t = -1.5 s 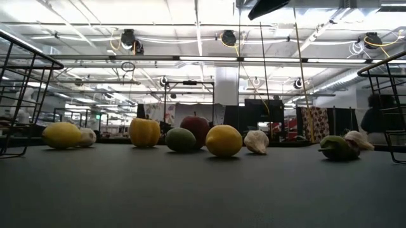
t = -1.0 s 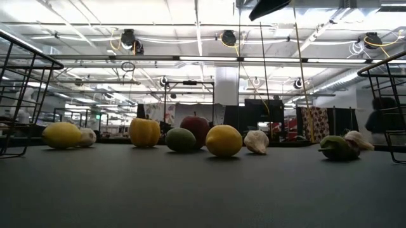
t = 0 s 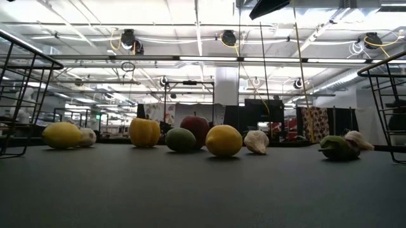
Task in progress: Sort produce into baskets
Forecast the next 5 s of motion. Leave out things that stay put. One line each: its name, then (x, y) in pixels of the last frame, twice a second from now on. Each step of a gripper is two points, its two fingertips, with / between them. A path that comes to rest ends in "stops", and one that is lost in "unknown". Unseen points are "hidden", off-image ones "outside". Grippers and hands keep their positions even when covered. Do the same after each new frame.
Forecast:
yellow bell pepper: (145, 132) (145, 132) (145, 132) (145, 132) (145, 132) (145, 132) (145, 132) (143, 131) (140, 125) (138, 93) (102, 30)
right gripper: (249, 16)/(252, 20) (226, 32)/(228, 35) (202, 48)/(205, 51) (169, 75)/(173, 78) (144, 101)/(147, 103) (145, 109)/(147, 111) (146, 117)/(148, 118) (144, 117)/(146, 118) (142, 112)/(145, 113) (144, 79)/(147, 81) outside

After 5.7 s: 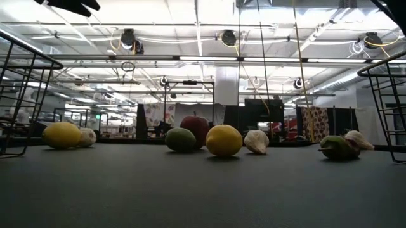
white garlic bulb: (256, 142) (256, 142) (256, 142) (256, 142) (256, 142) (256, 142) (256, 142) (256, 142) (256, 142) (260, 142) (273, 144)
left gripper: (99, 9)/(89, 16) (98, 8)/(88, 16) (98, 8)/(89, 16) (97, 9)/(88, 18) (99, 13)/(90, 22) (103, 17)/(95, 29) (106, 15)/(98, 24) (111, 15)/(102, 23) (112, 20)/(102, 27) stops
right gripper: outside outside outside outside outside (228, 31)/(231, 32) (245, 43)/(248, 45) (244, 90)/(248, 93) (248, 110)/(251, 113) (254, 127)/(257, 128) (252, 144)/(257, 142)

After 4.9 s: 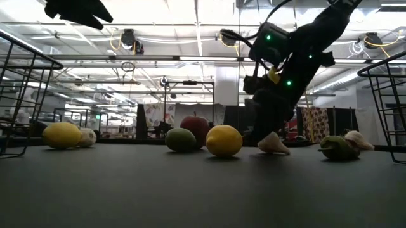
white garlic bulb: (273, 144) (275, 144) (267, 132) (193, 27) (126, 13) (66, 50) (12, 122) hidden hidden hidden hidden
left gripper: (112, 22)/(102, 28) (111, 22)/(101, 29) (111, 22)/(101, 29) (111, 22)/(101, 29) (112, 18)/(102, 25) outside outside outside (159, 16)/(149, 28) (202, 52)/(187, 62) (221, 87)/(202, 91)
right gripper: (250, 142)/(255, 141) (259, 152)/(266, 148) (248, 139)/(257, 136) (177, 20)/(188, 32) (103, 8)/(119, 21) (56, 3)/(78, 16) (28, 1)/(56, 15) outside outside (262, 52)/(265, 55) (267, 53)/(269, 55)

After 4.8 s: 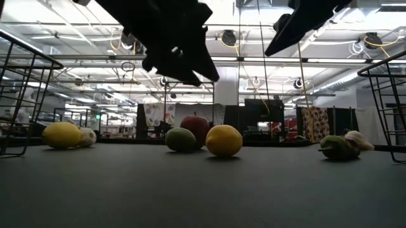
yellow lemon: (224, 141) (229, 140) (233, 140) (235, 140) (235, 140) (235, 140) (235, 141) (234, 128) (262, 59) hidden hidden
left gripper: (218, 80)/(199, 85) (225, 97)/(205, 101) (233, 115)/(211, 117) (238, 120)/(214, 122) (229, 107)/(207, 112) (204, 82)/(187, 89) (195, 73)/(180, 80) (194, 74)/(179, 80) (190, 66)/(177, 75) (189, 64)/(176, 72) (191, 68)/(177, 73)
right gripper: (265, 53)/(268, 56) (269, 52)/(271, 54) (272, 50)/(275, 53) (275, 73)/(269, 74) (267, 107)/(255, 104) (243, 135)/(236, 125) (232, 152)/(229, 139) (228, 138)/(229, 127) (257, 56)/(253, 61) outside outside

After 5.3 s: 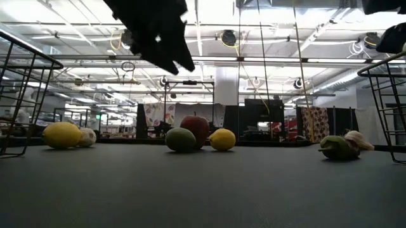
green lime: (181, 139) (181, 139) (181, 139) (181, 139) (181, 139) (192, 121) (206, 96) hidden hidden hidden hidden
left gripper: (193, 70)/(177, 74) (181, 105)/(172, 102) (186, 124)/(179, 121) (183, 141)/(177, 136) (183, 148)/(178, 142) (193, 132)/(189, 127) (207, 106)/(203, 102) outside outside outside outside
right gripper: outside outside outside (389, 64)/(384, 54) (373, 61)/(368, 56) (343, 46)/(339, 43) (312, 27)/(309, 25) outside outside outside outside

